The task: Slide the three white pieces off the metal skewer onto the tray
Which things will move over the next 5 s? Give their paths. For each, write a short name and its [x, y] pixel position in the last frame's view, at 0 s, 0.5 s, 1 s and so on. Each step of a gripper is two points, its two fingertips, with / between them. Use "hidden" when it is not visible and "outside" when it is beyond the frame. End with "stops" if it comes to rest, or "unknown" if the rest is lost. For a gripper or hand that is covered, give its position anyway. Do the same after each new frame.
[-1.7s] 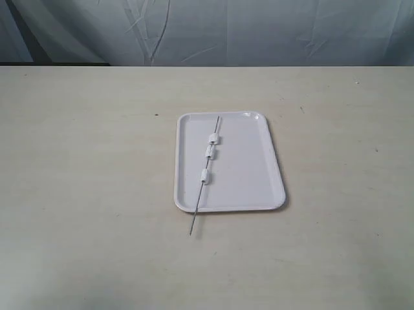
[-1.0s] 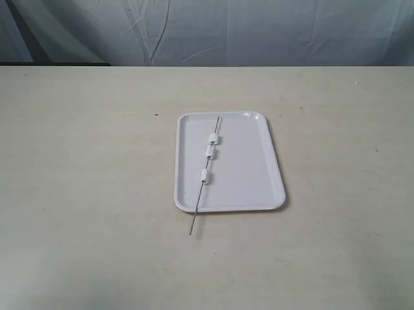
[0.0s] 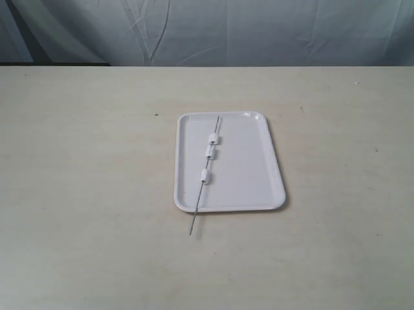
metal skewer: [204, 176] [204, 176] [204, 176] [204, 176] [204, 176] [204, 176] [204, 176] [204, 176] [204, 176] [205, 175] [214, 175]
white cylindrical piece: [213, 138] [213, 138] [213, 138] [213, 138] [213, 138] [213, 138] [213, 138] [213, 138] [213, 138] [214, 138] [226, 137]
white cylindrical piece: [210, 152] [210, 152] [210, 152] [210, 152] [210, 152] [210, 152] [210, 152] [210, 152] [210, 152] [210, 151] [221, 150]
white cylindrical piece: [205, 176] [205, 176] [205, 176] [205, 176] [205, 176] [205, 176] [205, 176] [205, 176] [205, 176] [205, 175] [214, 174]
robot's left gripper: outside outside outside [92, 30]/[98, 33] [177, 144]/[190, 148] [183, 186]/[197, 189] [184, 222]/[198, 225] [190, 225]/[205, 226] [188, 228]/[203, 228] [190, 225]/[204, 224] [207, 230]/[218, 228]
robot's right gripper: outside outside outside outside [275, 78]/[275, 78] [257, 102]/[257, 102] [247, 108]/[247, 108] stops

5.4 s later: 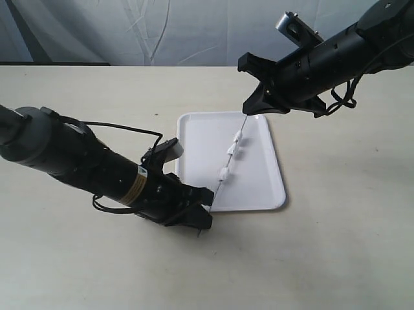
metal skewer: [223, 176] [221, 181] [213, 181] [195, 178] [199, 172] [201, 173] [200, 174] [197, 182] [187, 200] [173, 211] [173, 183]
white cylindrical piece: [238, 136] [239, 145] [235, 139] [215, 134] [221, 126] [225, 126] [226, 126] [226, 126] [229, 121] [232, 119] [205, 151]
white cylindrical piece: [232, 150] [234, 158] [228, 151] [208, 147] [213, 139] [216, 140] [216, 140] [213, 147] [204, 164] [189, 177] [187, 152]
white cylindrical piece: [224, 174] [220, 183] [213, 180] [195, 176] [199, 170] [202, 171] [201, 171] [197, 179] [188, 199] [173, 212] [172, 187]
robot's left gripper: [210, 226]/[211, 226] [203, 234]/[204, 234] [193, 234]/[194, 235] [176, 232]/[177, 232] [181, 228]/[182, 228] [182, 229]/[183, 229] [182, 228]/[183, 228] [176, 241]/[177, 241] [167, 265]/[168, 265] [151, 276]/[152, 276] [156, 249]/[157, 249]
robot's right gripper: [244, 110]/[244, 110] [235, 105]/[254, 116] [210, 122]/[227, 132] [207, 123]/[225, 134] [210, 122]/[227, 132] [211, 121]/[228, 131] [212, 124]/[228, 133] [215, 125]/[226, 131] [218, 121]/[229, 127] [224, 113]/[234, 119] [213, 151]/[232, 160]

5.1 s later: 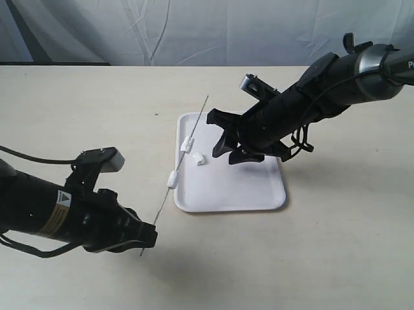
metal skewer: [174, 176] [180, 169] [189, 166] [188, 165] [189, 165] [189, 165] [178, 185] [171, 199] [166, 183] [179, 155] [191, 128]
white cylindrical piece: [187, 145] [193, 141] [200, 141] [200, 139] [202, 136] [203, 132] [208, 101] [217, 98] [208, 156] stops
white cylindrical piece: [173, 180] [179, 174] [187, 170] [187, 170] [187, 170] [187, 170] [177, 187] [166, 213] [160, 198] [174, 171] [188, 144]
robot's left gripper: [155, 241]/[156, 241] [162, 234]/[163, 234] [171, 232]/[172, 232] [169, 229]/[170, 230] [169, 229]/[170, 229] [170, 230]/[172, 230] [162, 254]/[163, 254] [154, 268]/[155, 268] [150, 254]/[151, 254] [166, 198]/[167, 199] [183, 189]/[184, 189]
robot's right gripper: [212, 156]/[228, 164] [194, 139]/[210, 148] [184, 137]/[199, 146] [184, 137]/[199, 145] [188, 138]/[196, 143] [196, 127]/[204, 131] [201, 95]/[210, 100] [210, 95]/[219, 99] [213, 151]/[232, 156] [197, 145]/[214, 149] [182, 132]/[199, 137]

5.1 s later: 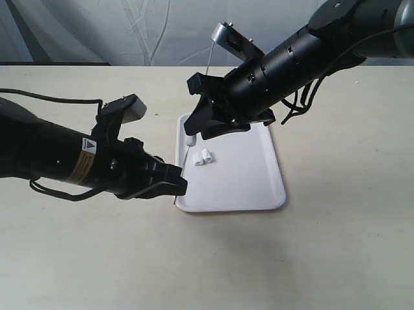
metal skewer: [194, 123] [199, 123] [200, 120] [197, 130] [186, 165] [173, 190] [169, 187] [166, 184] [186, 135] [213, 126] [229, 147]
white cylindrical piece: [191, 138] [197, 137] [198, 134] [200, 125] [205, 109] [210, 111] [214, 137] [218, 163] [220, 167] stops
robot's left gripper: [186, 188]/[187, 188] [191, 188]/[192, 188] [194, 181]/[195, 181] [190, 191]/[191, 191] [170, 242]/[171, 242] [148, 268]/[150, 268] [143, 263]/[144, 264] [152, 258]/[153, 258] [170, 203]/[171, 203] [217, 196]/[218, 196] [210, 198]/[220, 197]
robot's right gripper: [182, 132]/[199, 137] [182, 131]/[199, 136] [186, 132]/[196, 135] [189, 123]/[198, 126] [198, 102]/[207, 105] [205, 88]/[214, 91] [212, 103]/[221, 105] [217, 159]/[234, 162] [230, 135]/[244, 136] [254, 75]/[270, 74] [228, 71]/[244, 72]

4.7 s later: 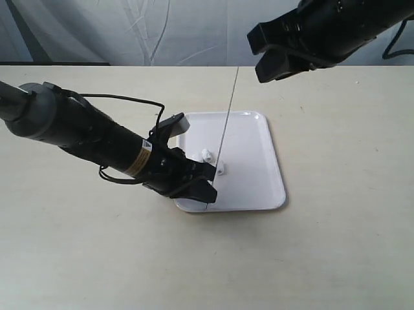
metal skewer: [222, 138] [234, 152] [235, 143] stops
robot's left gripper: [216, 199]/[217, 199] [209, 197]/[220, 196] [163, 144]/[169, 140] outside outside outside outside outside outside outside outside
robot's right gripper: [254, 78]/[270, 76] [230, 62]/[246, 63] [252, 19]/[267, 17] outside outside outside outside outside outside outside outside

